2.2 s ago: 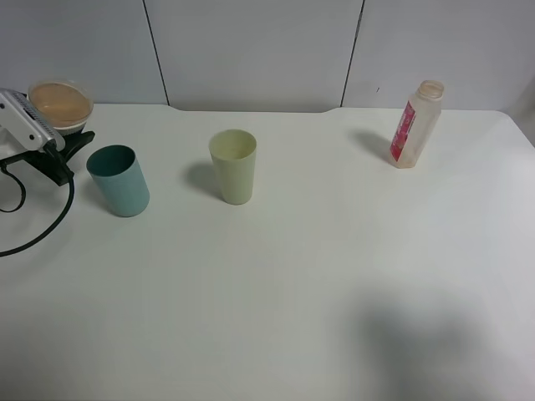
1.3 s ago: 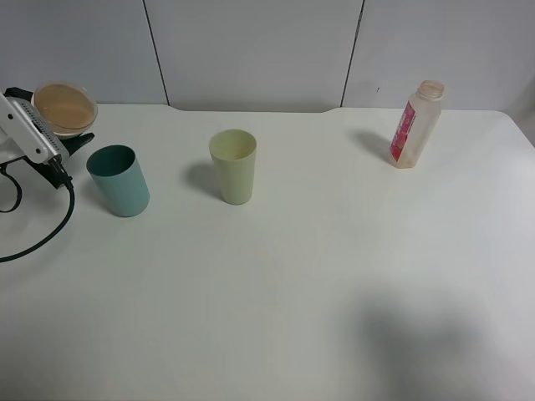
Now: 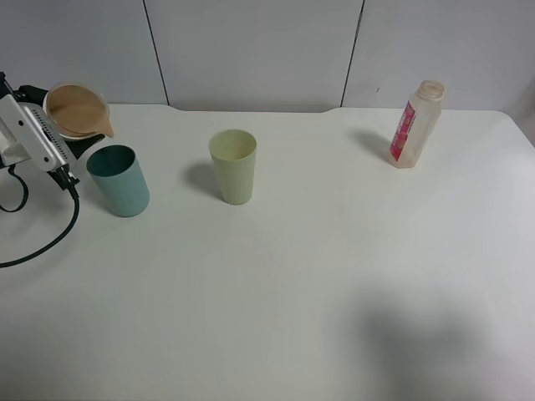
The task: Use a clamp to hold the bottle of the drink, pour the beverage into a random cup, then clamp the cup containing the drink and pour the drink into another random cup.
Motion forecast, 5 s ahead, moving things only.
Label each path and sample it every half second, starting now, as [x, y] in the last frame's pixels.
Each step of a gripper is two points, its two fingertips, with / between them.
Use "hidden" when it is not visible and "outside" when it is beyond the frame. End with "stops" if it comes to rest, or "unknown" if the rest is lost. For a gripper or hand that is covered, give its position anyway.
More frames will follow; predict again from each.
black robot gripper: [104, 135]/[58, 93] [103, 134]/[58, 92] [102, 133]/[58, 90] [100, 132]/[58, 89] [98, 132]/[60, 88] [95, 133]/[61, 87] [94, 134]/[63, 86] [92, 134]/[64, 85] [89, 135]/[65, 84] [87, 136]/[67, 84] [86, 140]/[71, 85]

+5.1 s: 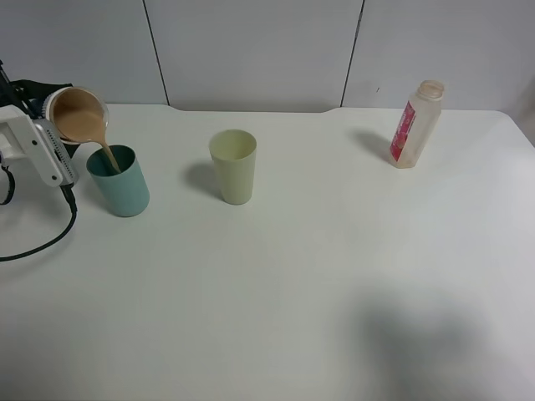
black robot gripper: [85, 140]/[72, 85] [82, 142]/[73, 85] [80, 143]/[74, 85] [75, 143]/[71, 82] [73, 143]/[70, 81] [72, 142]/[72, 80] [73, 144]/[74, 81] [73, 147]/[76, 83] [74, 149]/[79, 85] [75, 151]/[82, 86] [71, 144]/[78, 77]

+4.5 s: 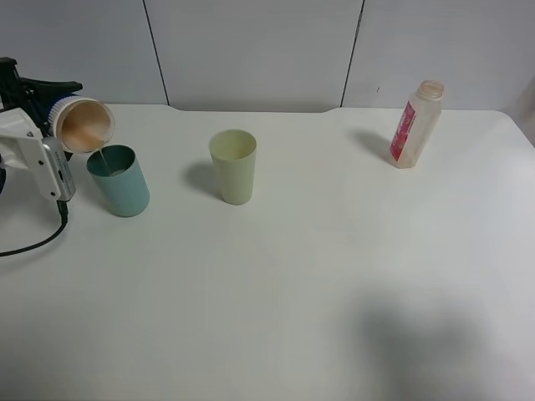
paper cup with blue sleeve: [71, 119] [68, 112] [65, 106] [66, 106] [66, 107] [66, 105] [62, 99] [58, 93] [54, 91] [50, 104] [47, 117]
black robot gripper: [75, 151]/[82, 86] [71, 145]/[78, 78] [68, 139]/[75, 70] [66, 139]/[76, 71] [65, 140]/[77, 71] [67, 137]/[75, 74] [78, 126]/[65, 80] [89, 114]/[56, 86] [96, 108]/[47, 93] [90, 117]/[42, 103] [84, 126]/[37, 114]

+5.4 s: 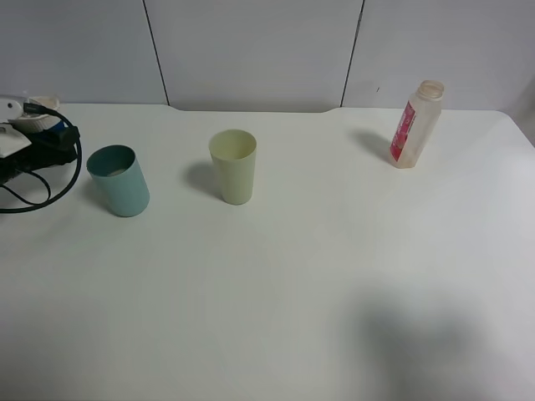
paper cup with blue sleeve: [43, 127] [45, 129] [49, 131] [55, 132] [61, 133] [65, 133] stops
black robot gripper: [79, 134]/[33, 122] [79, 137]/[35, 124] [83, 138]/[38, 125] [88, 138]/[44, 126] [94, 137]/[49, 126] [99, 136]/[53, 125] [103, 135]/[53, 124] [106, 135]/[50, 124] [102, 127]/[47, 117] [91, 109]/[44, 103] [80, 92]/[41, 90]

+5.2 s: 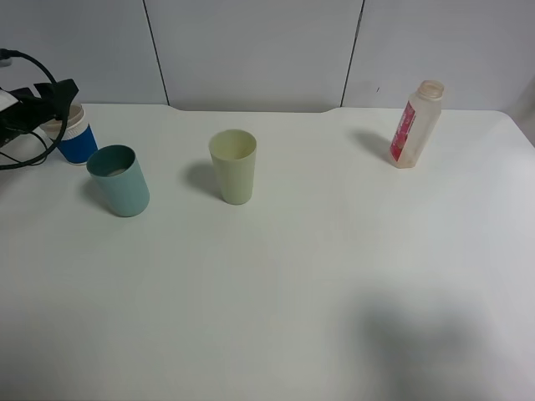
black robot gripper: [76, 86]/[40, 85] [42, 48]/[10, 45] outside [40, 17]/[8, 10] outside outside outside outside outside outside outside

